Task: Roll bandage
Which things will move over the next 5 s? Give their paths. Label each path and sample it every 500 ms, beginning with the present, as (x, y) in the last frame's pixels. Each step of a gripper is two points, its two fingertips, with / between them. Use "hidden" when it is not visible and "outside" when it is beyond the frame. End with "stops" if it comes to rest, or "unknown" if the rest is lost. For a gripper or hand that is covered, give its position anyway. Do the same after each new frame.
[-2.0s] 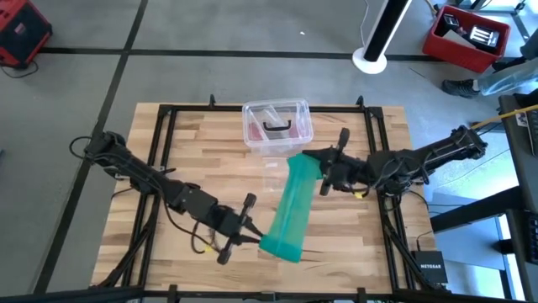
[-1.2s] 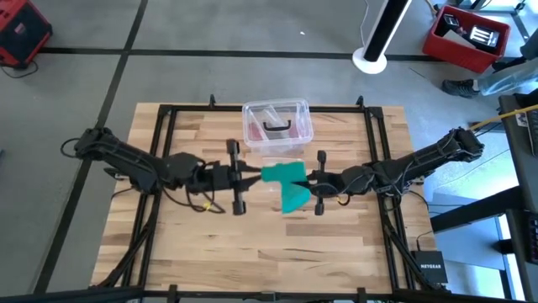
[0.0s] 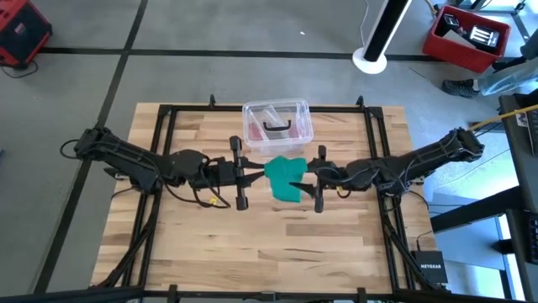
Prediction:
green bandage: (286, 178) (285, 173) (283, 173) (284, 173) (287, 178) (293, 186) (300, 196) (299, 202) (290, 204) stops
robot's left gripper: (273, 168)/(274, 169) (273, 169)/(273, 170) (273, 171)/(273, 172) (273, 171)/(273, 172) (272, 167)/(272, 169) (276, 156)/(276, 158) (285, 175)/(285, 176) (283, 212)/(283, 213) (277, 229)/(277, 230) (279, 217)/(279, 218) (280, 221)/(280, 222)
robot's right gripper: (289, 183)/(290, 171) (293, 185)/(295, 173) (285, 181)/(286, 169) (282, 179)/(282, 178) (289, 203)/(289, 203) (295, 225)/(295, 225) (302, 224)/(301, 223) (300, 186)/(300, 186) (284, 165)/(284, 165) (285, 183)/(285, 182) (288, 187)/(291, 177)

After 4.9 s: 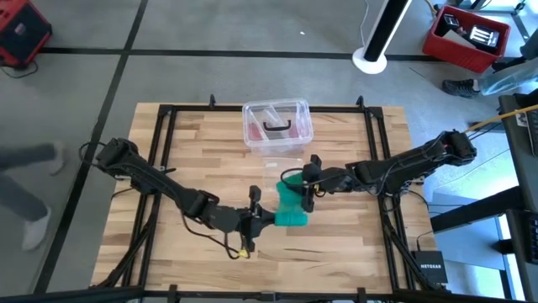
green bandage: (291, 205) (289, 205) (288, 205) (290, 206) (293, 214) (298, 224) (296, 236) (288, 234) (288, 215) (291, 201) (293, 198)
robot's left gripper: (279, 219)/(279, 220) (279, 218)/(278, 219) (278, 219)/(278, 220) (277, 220)/(277, 221) (278, 229)/(278, 230) (279, 227)/(279, 228) (282, 225)/(282, 226) (262, 229)/(262, 230) (278, 193)/(279, 194) (279, 188)/(279, 189) (276, 201)/(276, 202)
robot's right gripper: (287, 185)/(289, 178) (287, 194)/(292, 185) (282, 184)/(288, 181) (290, 179)/(299, 177) (285, 183)/(292, 183) (297, 186)/(305, 183) (301, 176)/(303, 164) (330, 177)/(331, 164) (316, 201)/(317, 187) (309, 202)/(311, 188) (304, 183)/(304, 182)

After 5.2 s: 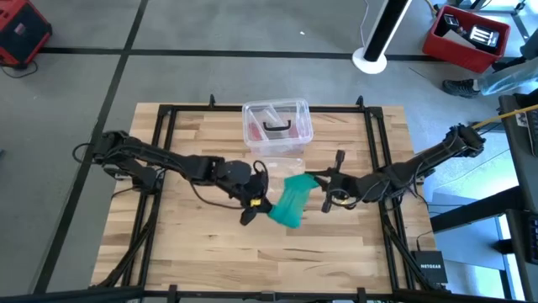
green bandage: (293, 200) (294, 198) (295, 195) (295, 190) (296, 185) (295, 187) (294, 189) (295, 188) (298, 189) (300, 197) (297, 195)
robot's left gripper: (274, 213)/(274, 213) (277, 218)/(277, 219) (283, 192)/(283, 193) (284, 186)/(283, 187) (284, 186)/(284, 187) (283, 190)/(283, 191) (283, 189)/(283, 191) (281, 178)/(281, 179) (282, 163)/(282, 165) (285, 177)/(285, 178) (285, 191)/(285, 192)
robot's right gripper: (305, 173)/(305, 172) (304, 185)/(304, 184) (298, 191)/(299, 184) (305, 194)/(307, 178) (303, 192)/(306, 179) (292, 196)/(295, 182) (292, 195)/(292, 188) (297, 203)/(297, 202) (303, 218)/(303, 218) (299, 227)/(299, 227) (296, 198)/(296, 198)

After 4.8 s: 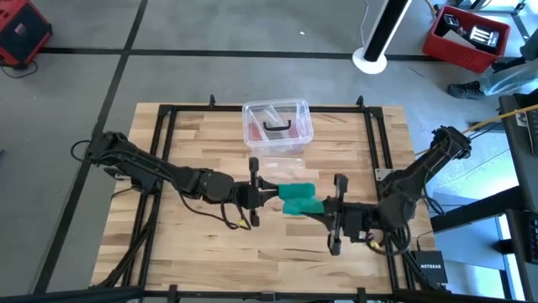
green bandage: (299, 198) (294, 191) (290, 194) (292, 200) (293, 205) (295, 209) (296, 211) (299, 222) (301, 226) (302, 210) (303, 208)
robot's left gripper: (285, 187)/(285, 188) (284, 201)/(284, 202) (281, 211)/(280, 212) (284, 219)/(284, 220) (290, 229)/(290, 230) (289, 226)/(289, 227) (289, 229)/(289, 230) (290, 229)/(290, 230) (290, 229)/(290, 230) (290, 209)/(290, 210) (290, 207)/(290, 208)
robot's right gripper: (301, 213)/(301, 213) (290, 176)/(291, 176) (284, 173)/(284, 172) (287, 192)/(290, 180) (294, 219)/(296, 205) (283, 200)/(287, 186) (292, 199)/(295, 186) (301, 213)/(302, 199) (315, 206)/(315, 191) (321, 209)/(320, 190) (313, 211)/(312, 196)

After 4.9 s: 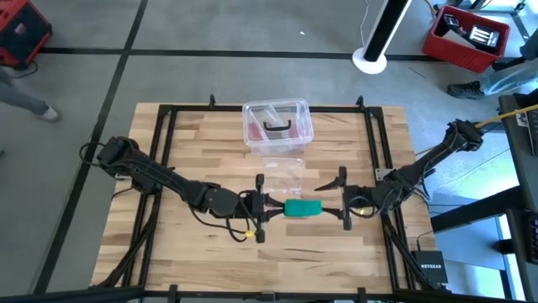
robot's left gripper: (290, 207)/(290, 208) (291, 210)/(291, 211) (292, 216)/(292, 218) (292, 204)/(292, 205) (291, 206)/(291, 207) (292, 209)/(292, 211) (291, 199)/(291, 200) (292, 188)/(292, 189) (291, 191)/(292, 192) (291, 199)/(291, 200) (289, 203)/(289, 204)
robot's right gripper: (316, 209)/(315, 191) (306, 203)/(306, 202) (306, 198)/(306, 198) (306, 202)/(306, 196) (306, 211)/(306, 200) (302, 202)/(303, 201) (303, 206)/(303, 206) (304, 223)/(304, 223) (307, 233)/(307, 232) (296, 208)/(296, 207) (292, 198)/(293, 194)

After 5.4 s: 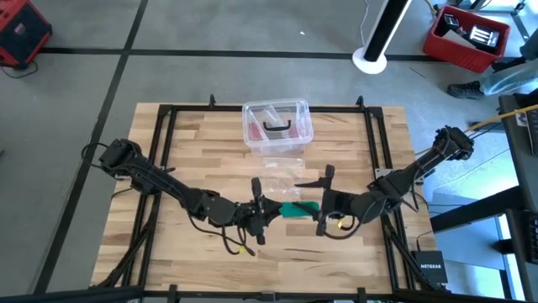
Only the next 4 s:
green bandage: (299, 209) (297, 208) (289, 219) (284, 227) (287, 221) (291, 215) (295, 209) stops
robot's left gripper: (289, 206)/(289, 207) (286, 208)/(286, 209) (277, 208)/(278, 209) (274, 221)/(274, 222) (274, 221)/(274, 222) (281, 213)/(281, 214) (283, 207)/(284, 208) stops
robot's right gripper: (292, 203)/(295, 186) (295, 192)/(299, 178) (296, 220)/(295, 206) (291, 226)/(287, 213) (293, 225)/(290, 216) (311, 212)/(310, 203) (307, 213)/(307, 199) (301, 206)/(301, 205) (303, 215)/(303, 215)

